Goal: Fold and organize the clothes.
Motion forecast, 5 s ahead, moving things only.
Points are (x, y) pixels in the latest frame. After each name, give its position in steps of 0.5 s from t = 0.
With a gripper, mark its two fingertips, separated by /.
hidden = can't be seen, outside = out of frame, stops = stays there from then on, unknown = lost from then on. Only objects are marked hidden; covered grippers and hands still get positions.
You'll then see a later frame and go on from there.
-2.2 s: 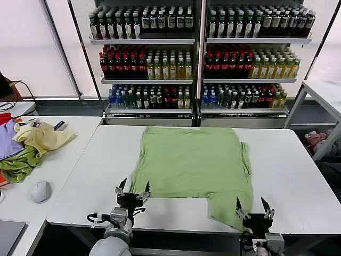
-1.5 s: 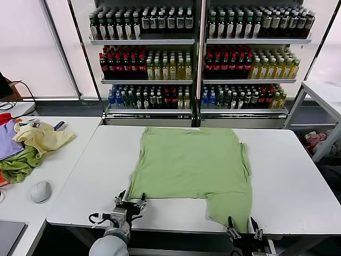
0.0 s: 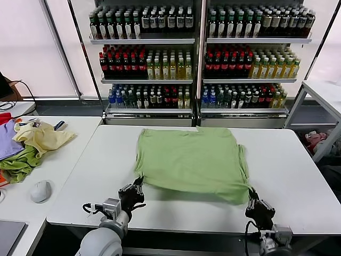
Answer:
light green shirt: (193, 162) (192, 156) (191, 154) (191, 154) (191, 154) (190, 155) (192, 162) (195, 178) (195, 185) stops
robot's left gripper: (143, 173)/(144, 173) (145, 160)/(146, 161) (144, 156)/(147, 157) (131, 159)/(145, 161) (133, 164)/(147, 166) (137, 167)/(140, 168) (139, 176)/(140, 176) (136, 197)/(139, 198) (123, 188)/(139, 191) (128, 163)/(147, 165) (130, 150)/(148, 151)
robot's right gripper: (248, 168)/(246, 168) (242, 152)/(240, 152) (234, 149)/(230, 149) (251, 154)/(234, 155) (248, 166)/(231, 166) (241, 169)/(235, 169) (245, 180)/(243, 180) (256, 198)/(249, 198) (264, 179)/(242, 180) (244, 149)/(223, 150) (233, 133)/(215, 135)

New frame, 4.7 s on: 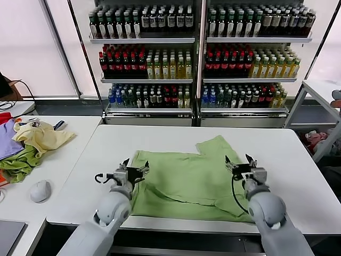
light green shirt: (194, 185) (194, 185) (194, 185) (192, 184) (191, 184) (192, 188) (192, 193) (190, 193) (188, 192) (175, 189) (147, 182)
robot's left gripper: (130, 155)/(148, 157) (130, 150)/(148, 151) (136, 153)/(148, 153) (140, 155)/(142, 155) (140, 151)/(141, 151) (143, 164)/(144, 164) (140, 171)/(145, 172) (127, 175)/(145, 177) (130, 184)/(144, 184) (119, 176)/(121, 175) (100, 155)/(102, 155)
robot's right gripper: (238, 141)/(218, 142) (231, 132)/(213, 133) (222, 136)/(210, 136) (216, 138)/(214, 138) (223, 134)/(222, 134) (236, 151)/(234, 151) (239, 167)/(232, 167) (245, 172)/(226, 172) (248, 171)/(227, 171) (248, 169)/(227, 168) (246, 169)/(225, 169)

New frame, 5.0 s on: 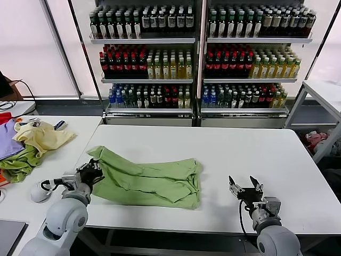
light green shirt: (147, 182) (161, 183) (167, 184) (170, 184) (170, 183) (170, 183) (156, 178) (132, 169) (108, 161) (126, 159) (163, 164)
robot's left gripper: (100, 155)/(102, 155) (147, 156)/(149, 156) (178, 162)/(183, 162) (176, 162)/(192, 162) (138, 167)/(157, 167) (137, 176)/(151, 177) (142, 174)/(144, 174) (117, 151)/(118, 151) (94, 132)/(96, 132) (145, 145)/(146, 145) (185, 152)/(191, 154)
robot's right gripper: (246, 169)/(225, 169) (244, 170)/(223, 170) (246, 168)/(225, 169) (246, 167)/(225, 168) (245, 168)/(224, 168) (246, 168)/(225, 168) (246, 167)/(225, 167) (245, 164)/(224, 164) (242, 160)/(221, 160) (244, 160)/(223, 159) (245, 157)/(224, 157)

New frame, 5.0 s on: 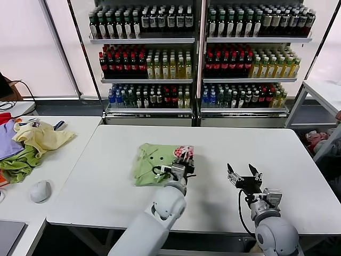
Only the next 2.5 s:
light green shirt: (163, 164) (174, 168) (175, 167) (179, 164) (188, 161) (199, 158)
robot's left gripper: (185, 152)/(191, 154) (185, 155)/(204, 160) (152, 153)/(173, 155) (137, 152)/(159, 154) (136, 153)/(158, 156) (138, 155)/(160, 158)
robot's right gripper: (245, 157)/(224, 157) (232, 155)/(212, 155) (208, 157)/(190, 156) (202, 155)/(192, 154) (213, 141)/(211, 142) (238, 133)/(225, 135)

